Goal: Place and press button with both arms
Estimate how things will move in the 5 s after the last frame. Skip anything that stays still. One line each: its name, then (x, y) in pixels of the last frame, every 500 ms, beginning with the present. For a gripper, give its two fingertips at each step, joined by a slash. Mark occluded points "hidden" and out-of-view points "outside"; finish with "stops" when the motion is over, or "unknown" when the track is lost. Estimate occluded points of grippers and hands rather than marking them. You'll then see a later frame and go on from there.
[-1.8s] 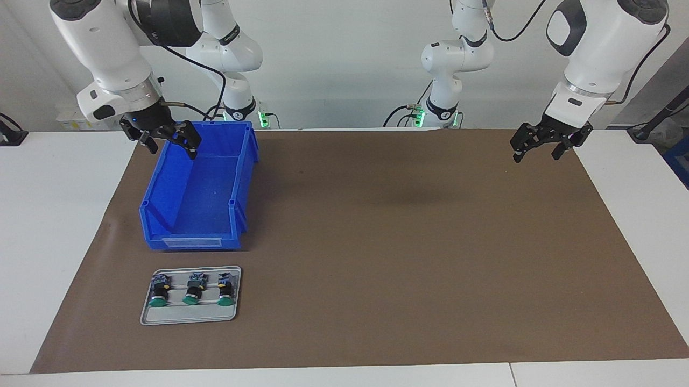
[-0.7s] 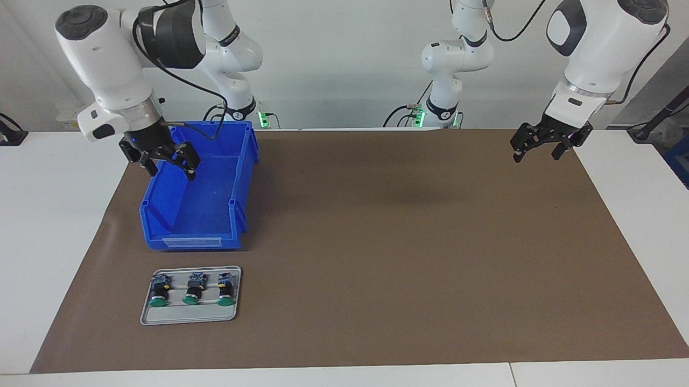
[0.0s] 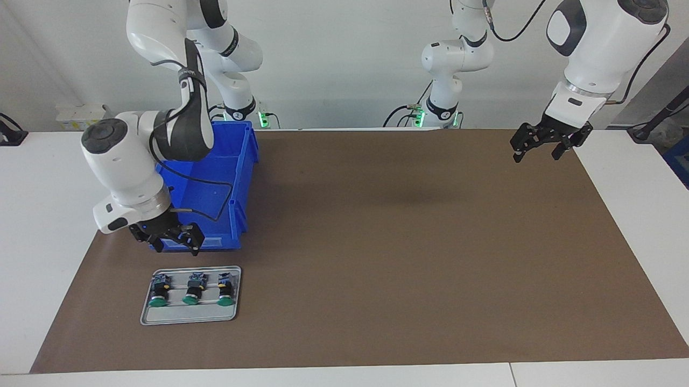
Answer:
green push button: (195, 288) (195, 288) (195, 288) (187, 280) (198, 259) (294, 226) (340, 210) (375, 206) (388, 212) stops
robot's left gripper: (519, 159)/(555, 156) (519, 159)/(555, 156) (519, 159)/(555, 156) (519, 159)/(555, 156) (519, 159)/(555, 156) (519, 159)/(555, 156) (519, 159)/(555, 156) (518, 159)/(554, 156) (515, 159)/(553, 159) (504, 156)/(542, 168) (482, 151)/(509, 175)
robot's right gripper: (162, 250)/(195, 254) (174, 282)/(204, 285) (181, 284)/(209, 285) (184, 284)/(198, 285) (197, 253)/(211, 257) (295, 221)/(306, 229) (349, 199)/(354, 209) (385, 202)/(388, 212) (391, 210)/(394, 219) (387, 207)/(391, 223) (352, 195)/(361, 218)

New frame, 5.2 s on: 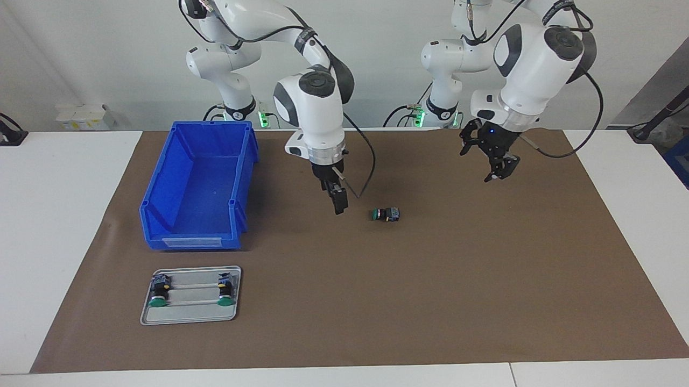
robot's left gripper: (464, 155)/(487, 179) (424, 178)/(440, 203) (404, 189)/(414, 214) (383, 194)/(391, 218) (378, 196)/(385, 220) (374, 197)/(381, 220) (372, 198)/(378, 221) stops
robot's right gripper: (325, 190)/(338, 212) (243, 178)/(266, 194) (170, 171)/(204, 178) (153, 152)/(192, 155) (158, 148)/(196, 151) stops

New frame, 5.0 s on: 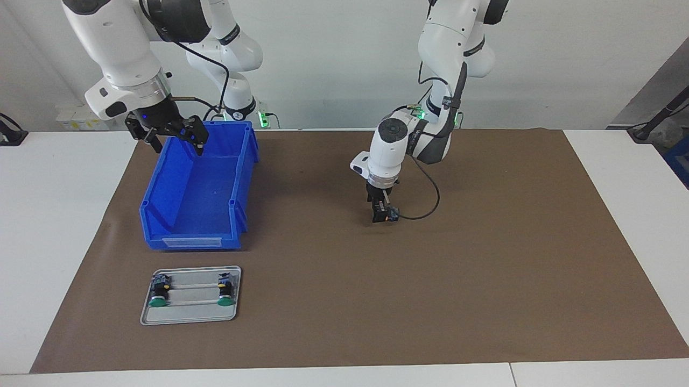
green push button: (385, 215) (386, 215) (386, 212) (389, 211) (390, 211) (390, 212) (391, 215) (394, 218) (394, 220) (397, 222) (401, 224)
robot's left gripper: (370, 202)/(375, 221) (372, 205)/(376, 220) (377, 211)/(379, 221) (381, 216)/(382, 219) (382, 217)/(383, 220) (382, 220)/(383, 221) (382, 222)/(383, 223) (385, 226)/(386, 228) (383, 227)/(384, 229) (386, 229)/(387, 231) (389, 232)/(390, 234)

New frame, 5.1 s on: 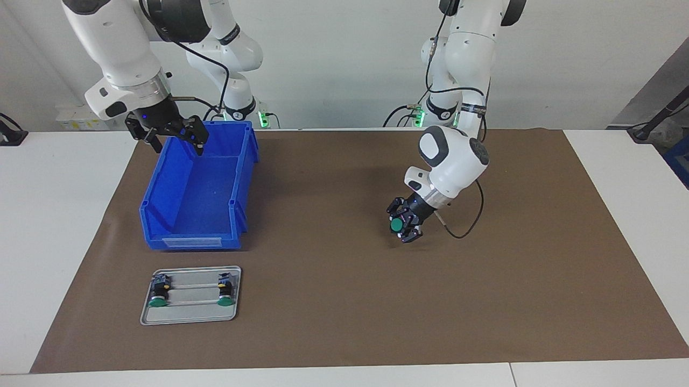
robot's left gripper: (390, 232)/(391, 234) (395, 231)/(396, 233) (391, 228)/(392, 231) (389, 221)/(390, 225) (390, 220)/(392, 225) (399, 219)/(400, 224) stops

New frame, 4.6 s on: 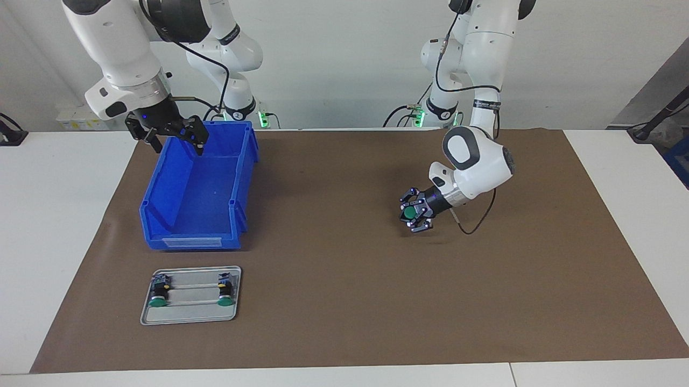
robot's left gripper: (399, 219)/(400, 222) (398, 219)/(399, 221) (397, 218)/(398, 220) (400, 217)/(402, 222) (400, 213)/(405, 226) (400, 208)/(409, 229) (401, 205)/(411, 229) (400, 199)/(413, 224) (403, 190)/(419, 211) (401, 193)/(412, 202) (420, 190)/(420, 190)

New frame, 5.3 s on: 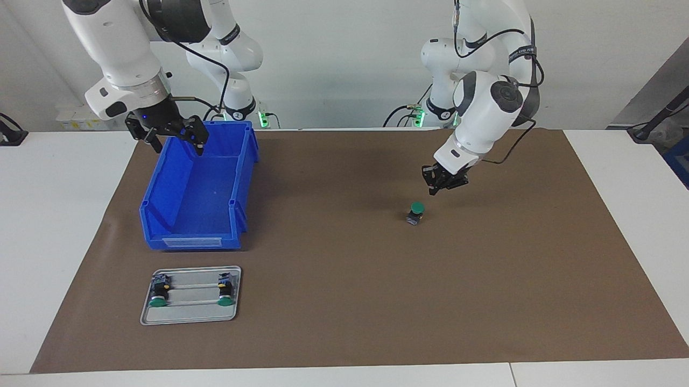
robot's left gripper: (432, 192)/(432, 192) (434, 200)/(434, 200) (422, 201)/(422, 201) (422, 207)/(422, 207) (421, 212)/(421, 212) (422, 214)/(422, 214) (422, 212)/(422, 212) (424, 202)/(425, 202) (476, 195)/(477, 195) (520, 189)/(533, 190) (518, 168)/(556, 171)

